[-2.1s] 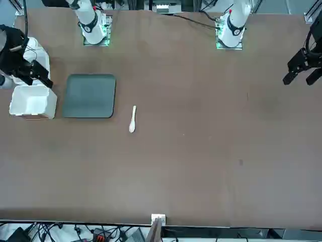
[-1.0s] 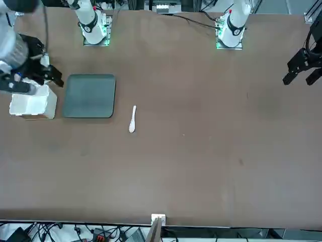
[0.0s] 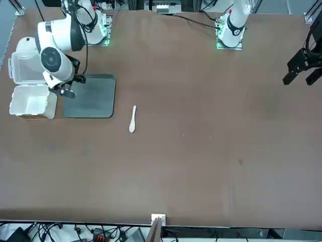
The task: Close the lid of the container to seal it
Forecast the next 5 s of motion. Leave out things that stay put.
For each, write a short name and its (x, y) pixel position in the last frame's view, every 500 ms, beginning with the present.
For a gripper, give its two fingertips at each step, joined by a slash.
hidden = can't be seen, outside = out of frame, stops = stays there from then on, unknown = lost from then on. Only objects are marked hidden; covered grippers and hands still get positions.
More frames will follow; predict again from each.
left gripper: (85, 82)/(77, 81) (73, 78)/(70, 78) (66, 74)/(64, 74) (60, 69)/(59, 70) (57, 65)/(56, 66) (54, 63)/(53, 64) (54, 62)/(53, 63) (52, 60)/(51, 62) (48, 60)/(47, 62) (43, 60)/(42, 62) (40, 62)/(39, 64)

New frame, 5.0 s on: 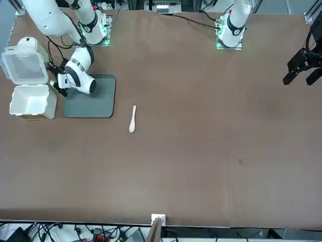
translucent white container lid: (25, 68) (20, 74) (21, 89) (24, 98) stops
left gripper: (40, 62)/(39, 64) (37, 66)/(36, 68) (32, 71)/(31, 72) (22, 70)/(21, 72) (23, 76)/(21, 78) (25, 90)/(23, 92) (20, 98)/(18, 100) (22, 105)/(20, 106) (24, 109)/(22, 111) (25, 111)/(23, 112) (22, 108)/(19, 109)

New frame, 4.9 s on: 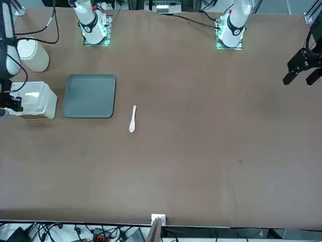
left gripper: (23, 109)/(21, 111) (21, 103)/(16, 105) (24, 103)/(19, 104) (26, 106)/(21, 107) (27, 109)/(21, 110) (27, 109)/(21, 110) (27, 109)/(21, 110) (27, 109)/(21, 110) (27, 106)/(22, 107) (28, 103)/(23, 104) (23, 92)/(17, 94)

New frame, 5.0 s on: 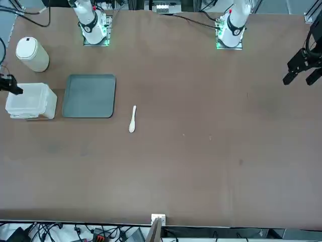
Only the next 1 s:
left gripper: (23, 92)/(17, 94) (30, 84)/(21, 85) (38, 76)/(24, 76)

